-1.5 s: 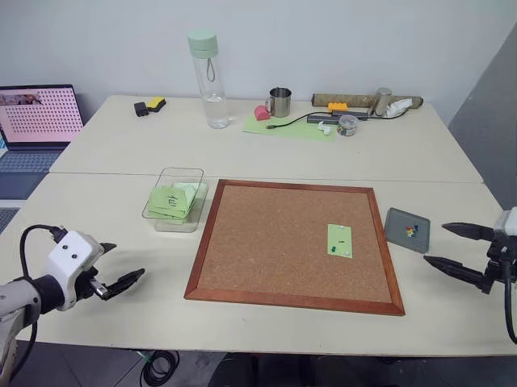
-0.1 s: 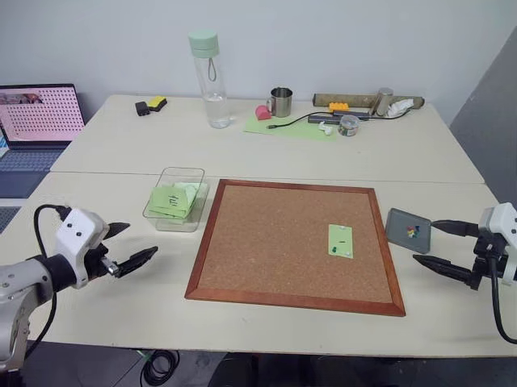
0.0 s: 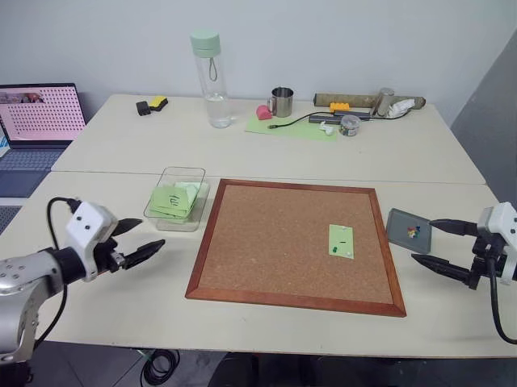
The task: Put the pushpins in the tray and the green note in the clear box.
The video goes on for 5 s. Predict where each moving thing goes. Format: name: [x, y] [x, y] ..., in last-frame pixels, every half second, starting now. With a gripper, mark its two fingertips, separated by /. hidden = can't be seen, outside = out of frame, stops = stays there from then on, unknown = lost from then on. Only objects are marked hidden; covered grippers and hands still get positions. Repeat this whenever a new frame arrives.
white pushpin: [342, 227] [342, 227] [342, 227] [342, 227] [341, 227] [339, 223] [341, 216] [369, 214] [406, 219] hidden hidden
left gripper: [166, 241]/[143, 220] [217, 241]/[202, 227] [268, 240]/[261, 234] [298, 240]/[296, 238] stops
right gripper: [411, 255]/[429, 223] [382, 246]/[399, 216] [352, 237]/[369, 209] [334, 232]/[346, 211] [334, 227]/[338, 221] [336, 223]/[338, 220] [338, 215]/[340, 213] [366, 213]/[368, 212] [395, 226]/[400, 220] [374, 245]/[386, 227] [343, 260]/[354, 239]

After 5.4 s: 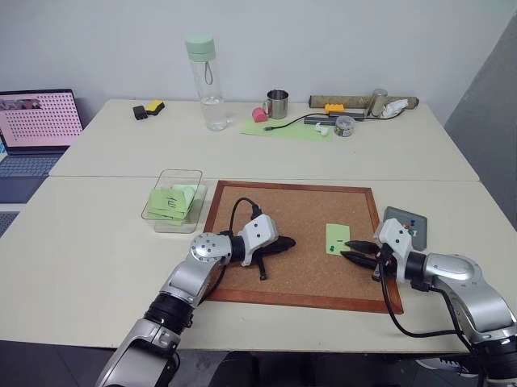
green paper note: [339, 240] [339, 240] [339, 240] [338, 240] [338, 240] [338, 240] [338, 240] [338, 238] [342, 215] [332, 198] [326, 197]
white pushpin: [347, 252] [345, 252] [352, 234] [392, 224] hidden hidden [396, 232] [396, 232] hidden hidden hidden
green pushpin: [334, 249] [334, 249] [334, 249] [334, 249] [334, 249] [334, 249] [334, 249] [332, 246] [333, 225] [325, 215] [318, 214]
left gripper: [296, 242]/[294, 239] [296, 242]/[294, 239] [296, 242]/[295, 239] [297, 242]/[296, 239] [297, 242]/[296, 239] [297, 242]/[296, 239] [297, 242]/[295, 239] [296, 242]/[295, 239] [294, 219]/[286, 211] [320, 199]/[310, 196] [330, 195]/[326, 193]
right gripper: [340, 252]/[344, 244] [341, 251]/[343, 248] [349, 233]/[351, 232] [390, 223]/[392, 220] [385, 223]/[399, 210] [339, 248]/[352, 229] [327, 249]/[333, 239] [328, 246]/[330, 242] [330, 226]/[332, 223] [321, 216]/[322, 213] [315, 215]/[316, 213]

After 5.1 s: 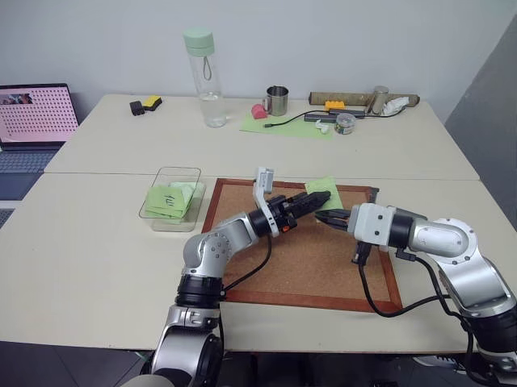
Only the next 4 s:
green paper note: [325, 198] [322, 200] [312, 202] [311, 195] [270, 182] [216, 165] [180, 167] [182, 186] [183, 193]
green pushpin: [317, 214] [314, 214] [318, 205] hidden hidden hidden [412, 231] stops
left gripper: [330, 194]/[328, 193] [326, 196]/[323, 194] [316, 197]/[314, 195] [316, 189]/[314, 188] [275, 177]/[273, 175] [222, 159]/[219, 158] [184, 157]/[177, 155] [176, 155]/[150, 149] [160, 171]/[127, 160]
right gripper: [314, 215]/[315, 213] [311, 215]/[312, 213] [315, 206]/[317, 202] [397, 219]/[399, 216] [379, 216]/[386, 202] [351, 209]/[360, 183] [329, 207]/[339, 175] [332, 210]/[340, 178] [343, 211]/[351, 180]

